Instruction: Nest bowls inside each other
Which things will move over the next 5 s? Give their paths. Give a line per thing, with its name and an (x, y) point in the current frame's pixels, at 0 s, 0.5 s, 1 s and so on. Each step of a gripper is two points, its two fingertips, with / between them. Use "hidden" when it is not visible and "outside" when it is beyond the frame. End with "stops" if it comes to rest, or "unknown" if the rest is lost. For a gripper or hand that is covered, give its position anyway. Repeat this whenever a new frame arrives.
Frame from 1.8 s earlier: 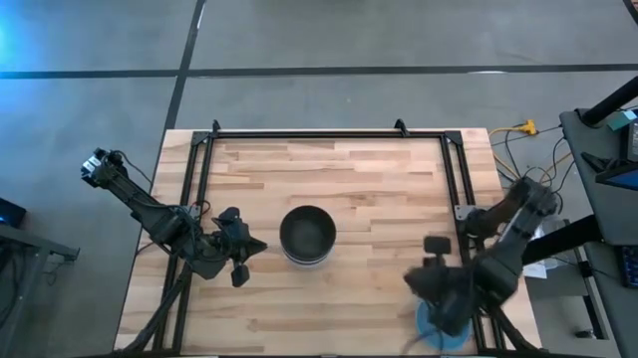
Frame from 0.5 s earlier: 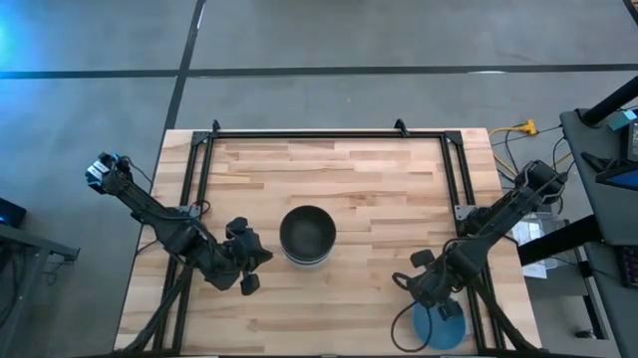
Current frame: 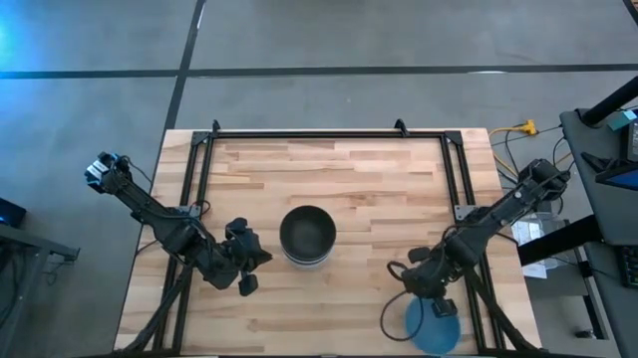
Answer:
blue bowl: (433, 325) (357, 273) (293, 228) (302, 227) (308, 226) (308, 232) stops
robot's left gripper: (273, 257)/(273, 258) (273, 257)/(273, 258) (267, 269)/(267, 270) (254, 270)/(254, 271) (254, 270)/(254, 271) (254, 271)/(254, 272) (265, 265)/(265, 266) (278, 260)/(278, 261) (299, 256)/(299, 256) (301, 254)/(301, 254) (300, 244)/(300, 244)
robot's right gripper: (423, 298)/(423, 298) (363, 259)/(363, 259) (310, 203)/(310, 203) (320, 203)/(320, 203) (325, 204)/(325, 204) (321, 212)/(324, 207) (327, 219)/(329, 210) (312, 263)/(311, 256) (344, 259)/(343, 254) (357, 258)/(356, 254) (357, 258)/(356, 254)

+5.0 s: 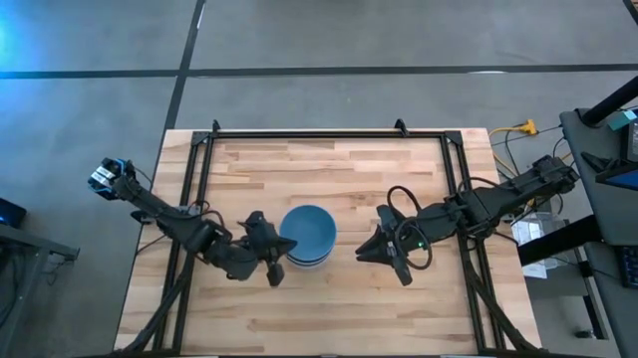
robot's left gripper: (299, 243)/(299, 243) (292, 237)/(292, 237) (290, 234)/(290, 234) (289, 231)/(289, 231) (287, 232)/(287, 232) (285, 229)/(285, 229) (295, 211)/(295, 211) (232, 150)/(232, 150) (237, 171)/(237, 171) (207, 159)/(207, 159) (233, 185)/(233, 185)
robot's right gripper: (357, 258)/(356, 254) (356, 257)/(355, 252) (342, 241)/(342, 237) (324, 236)/(324, 233) (316, 237)/(317, 234) (321, 228)/(321, 225) (347, 189)/(343, 185) (413, 114)/(411, 109) (444, 141)/(440, 138) (439, 153)/(438, 151) (420, 173)/(419, 171)

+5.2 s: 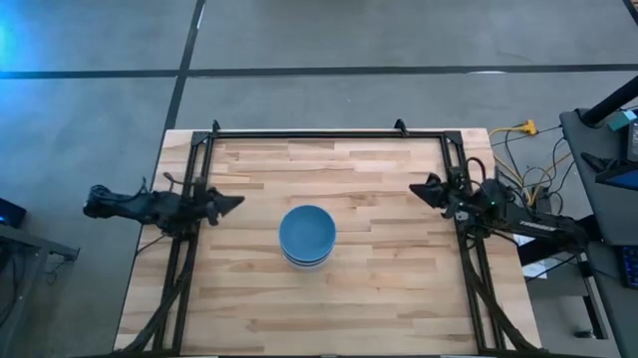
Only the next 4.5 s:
robot's left gripper: (243, 197)/(243, 197) (250, 208)/(250, 208) (253, 213)/(253, 213) stops
robot's right gripper: (410, 187)/(409, 185) (402, 204)/(402, 204) stops

